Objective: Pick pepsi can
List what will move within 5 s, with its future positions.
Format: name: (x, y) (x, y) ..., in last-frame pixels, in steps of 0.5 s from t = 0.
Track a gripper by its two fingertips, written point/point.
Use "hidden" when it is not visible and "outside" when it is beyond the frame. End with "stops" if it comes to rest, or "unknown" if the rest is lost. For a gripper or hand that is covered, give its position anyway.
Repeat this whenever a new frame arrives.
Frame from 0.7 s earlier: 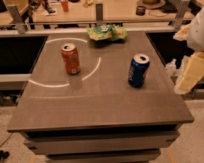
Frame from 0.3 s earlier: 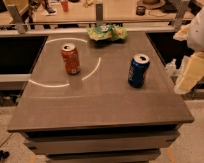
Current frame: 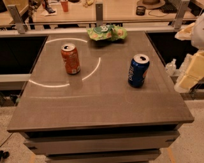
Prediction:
robot gripper: (177, 89)/(176, 36) (182, 89)/(181, 37) (181, 93)/(180, 43) (177, 99)/(177, 51) (174, 100)/(176, 57) (171, 101)/(174, 59) (160, 100)/(165, 60) (149, 98)/(154, 60) (140, 95)/(145, 59) (132, 92)/(138, 58) (128, 87)/(133, 59)

